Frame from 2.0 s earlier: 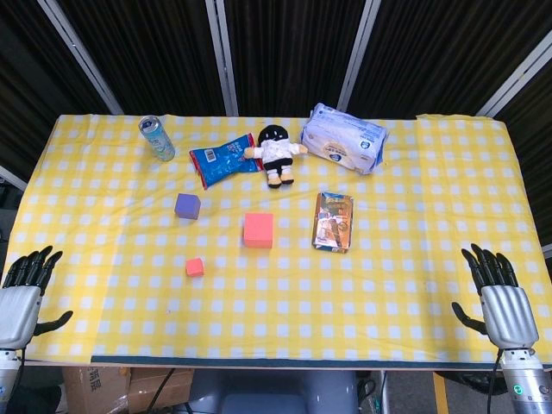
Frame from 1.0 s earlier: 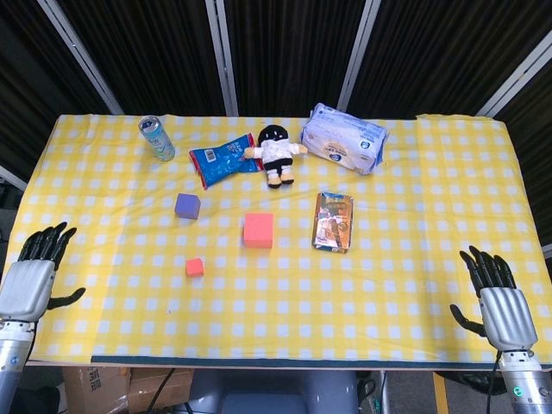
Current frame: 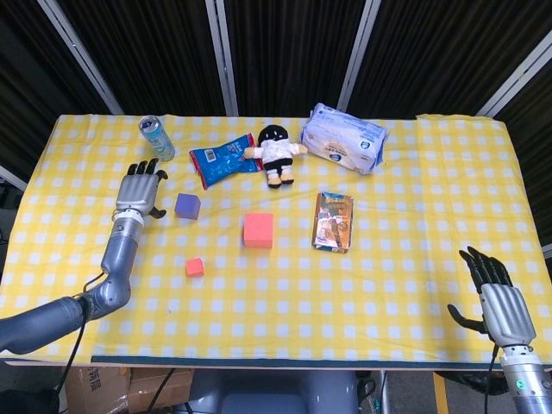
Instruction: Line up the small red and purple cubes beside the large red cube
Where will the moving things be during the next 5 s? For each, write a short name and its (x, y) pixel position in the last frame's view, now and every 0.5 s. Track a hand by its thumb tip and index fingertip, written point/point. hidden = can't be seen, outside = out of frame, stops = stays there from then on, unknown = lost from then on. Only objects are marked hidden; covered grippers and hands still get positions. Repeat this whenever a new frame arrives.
purple cube: (187, 206) (187, 206) (191, 209) (208, 220) (221, 230) (228, 228) (232, 230) stops
left hand: (165, 211)/(166, 178) (182, 217)/(187, 185) (187, 217)/(191, 194) (204, 229)/(207, 205) (218, 239)/(221, 216) (225, 237)/(228, 214) (230, 239)/(232, 216) (231, 242)/(233, 218) (219, 251)/(223, 219) (181, 259)/(186, 228) (178, 273)/(182, 244)

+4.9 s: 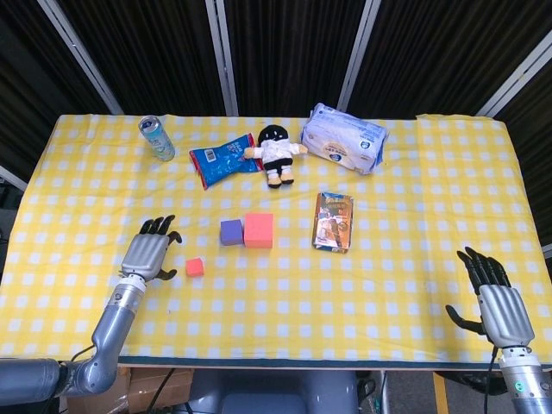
small red cube: (195, 267) (195, 267) (195, 271) (191, 263) (192, 245) (204, 236) (212, 234) (216, 234) (219, 236) stops
left hand: (176, 271)/(180, 241) (185, 281)/(189, 254) (191, 282)/(194, 261) (187, 273)/(189, 253) (189, 254)/(190, 235) (201, 246)/(203, 227) (208, 243)/(210, 224) (213, 243)/(215, 225) (216, 245)/(219, 226) (218, 249)/(221, 225) (211, 250)/(216, 225)

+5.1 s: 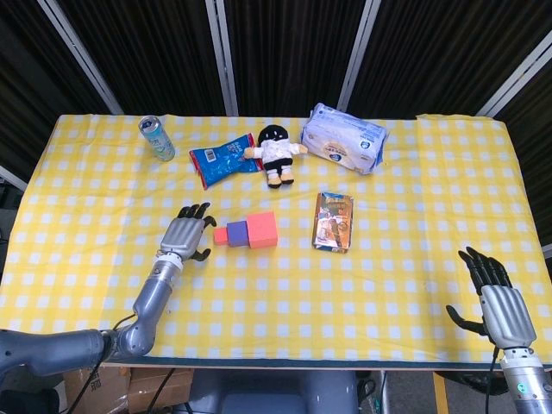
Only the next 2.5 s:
left hand: (210, 250)/(215, 225) (191, 261)/(199, 241) (203, 257)/(210, 236) (210, 258)/(216, 238) (210, 259)/(216, 239) (184, 266)/(188, 216)

